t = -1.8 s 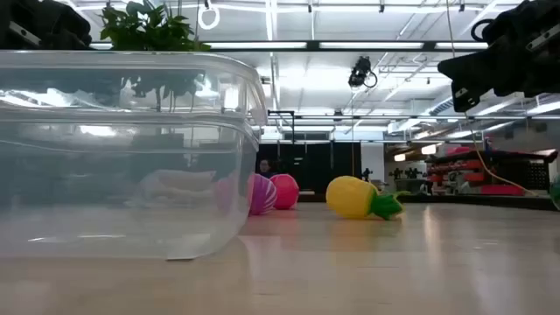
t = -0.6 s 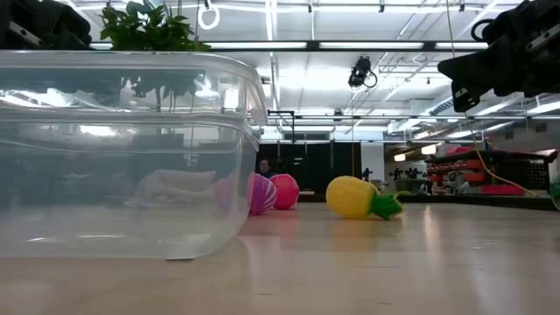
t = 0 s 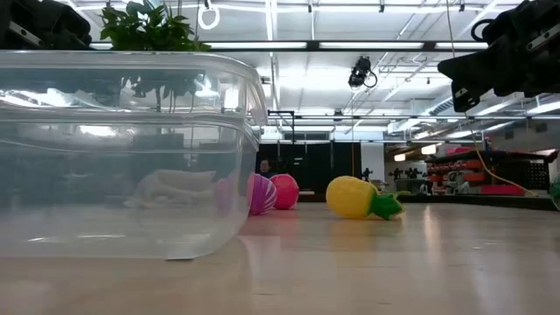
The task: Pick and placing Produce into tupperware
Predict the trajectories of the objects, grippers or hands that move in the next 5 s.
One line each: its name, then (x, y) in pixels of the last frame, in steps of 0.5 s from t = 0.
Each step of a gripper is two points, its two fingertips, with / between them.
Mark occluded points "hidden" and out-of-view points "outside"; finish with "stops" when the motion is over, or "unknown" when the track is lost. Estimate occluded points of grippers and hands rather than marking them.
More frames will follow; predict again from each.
robot's left gripper: (132, 66)/(129, 63) (132, 66)/(129, 63) (132, 66)/(129, 63) (132, 65)/(130, 63) (132, 66)/(129, 63) (132, 66)/(129, 63) (132, 65)/(130, 63) (132, 65)/(130, 63) (133, 51)/(130, 49) outside outside
robot's right gripper: (437, 70)/(436, 71) (437, 70)/(436, 71) (437, 70)/(436, 71) (437, 70)/(436, 71) (437, 70)/(436, 71) (437, 70)/(436, 71) (437, 70)/(436, 71) (437, 70)/(436, 71) (437, 70)/(436, 70) (438, 40)/(438, 40) outside

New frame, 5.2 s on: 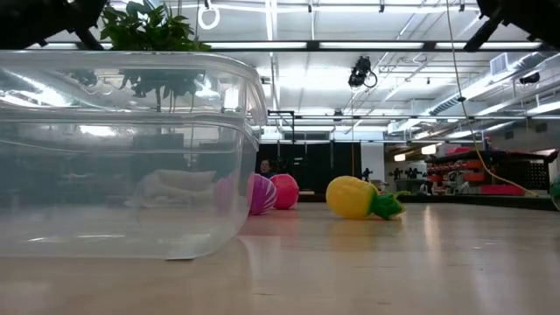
robot's left gripper: outside outside outside outside outside outside (272, 27)/(279, 7) (254, 50)/(259, 34) (246, 60)/(249, 46) (243, 64)/(246, 51) (243, 63)/(246, 50)
robot's right gripper: outside outside outside outside outside/(381, 10) (429, 20)/(426, 33) outside/(486, 17) outside/(546, 106) outside/(558, 149) outside/(543, 183) outside/(552, 205)

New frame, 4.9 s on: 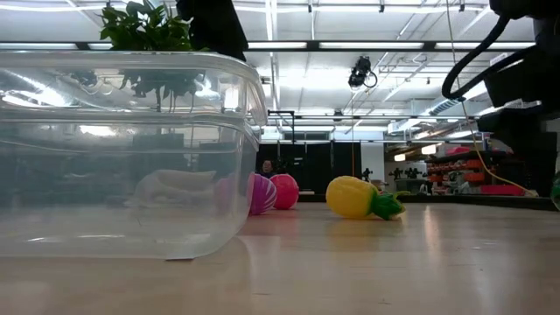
green toy watermelon: (558, 192) (552, 166) (544, 141) (536, 116) (448, 72) (360, 29) (296, 3) (270, 1) (243, 0) (197, 6) (175, 14)
robot's left gripper: (243, 63)/(246, 51) (243, 63)/(247, 50) (243, 63)/(247, 51) (241, 61)/(243, 48) (189, 68)/(187, 59) (151, 52)/(147, 42) (123, 11)/outside outside outside outside outside
robot's right gripper: outside/(547, 201) outside outside outside/(505, 139) (497, 5)/(448, 45) outside/(354, 30) outside/(278, 32) outside/(241, 30) outside/(243, 10) outside/(217, 40) outside/(196, 67)

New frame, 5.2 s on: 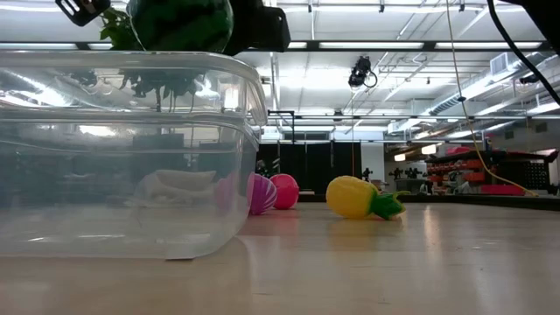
green toy watermelon: (180, 16) (175, 148) (176, 184) stops
robot's left gripper: outside outside outside outside (178, 31)/(168, 11) (244, 76)/(247, 63) (256, 112)/(255, 104) (259, 144)/(255, 135) (255, 173)/(250, 167) (264, 182)/(261, 178) (262, 195)/(258, 193)
robot's right gripper: outside/(201, 69) outside/(214, 77) outside/(288, 28) outside (467, 27)/(470, 57) (508, 68)/(502, 92) (497, 80)/(483, 100) (486, 76)/(477, 98) (479, 71)/(473, 96) (477, 70)/(471, 95) (474, 68)/(468, 94)

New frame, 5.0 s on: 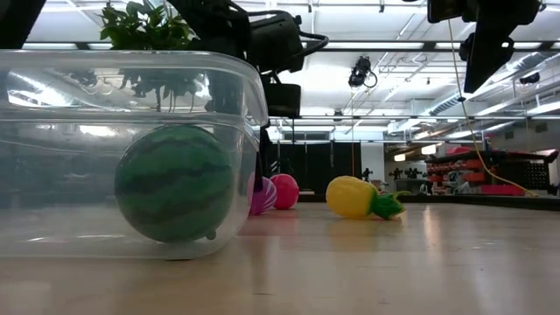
purple striped toy onion: (255, 194) (255, 194) (256, 194) (257, 191) (256, 171) (248, 98) (229, 36) (212, 15) (155, 72) (86, 147) (17, 188)
robot's left gripper: (262, 195)/(258, 193) (260, 201)/(254, 201) (262, 200)/(258, 200) (262, 200)/(259, 199) (269, 177)/(267, 173) (258, 113)/(258, 99) (244, 57)/(245, 23) (232, 40)/(232, 6) (232, 24)/outside (221, 18)/outside (225, 24)/outside

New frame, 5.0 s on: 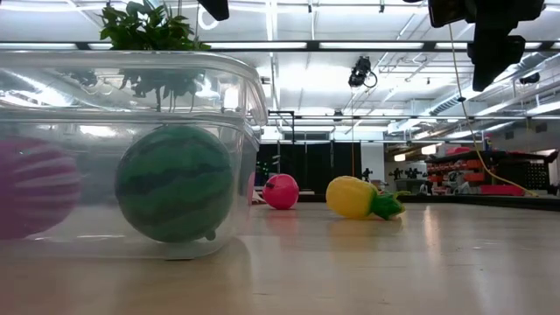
purple striped toy onion: (17, 188) (2, 188) stops
robot's left gripper: (225, 24)/outside (222, 30)/outside (240, 92)/(264, 80) (248, 106)/(278, 98) (217, 125)/(249, 129) (230, 143)/(265, 142) (226, 143)/(263, 142) (203, 144)/(230, 145) (201, 157)/(221, 158) (216, 158)/(234, 157) (213, 164)/(251, 162)
robot's right gripper: (476, 67)/(477, 93) (475, 68)/(476, 93) (470, 70)/(470, 93) (467, 71)/(467, 93) (462, 67)/(463, 91) (460, 65)/(463, 90) (468, 65)/(462, 90) (464, 63)/(459, 89) stops

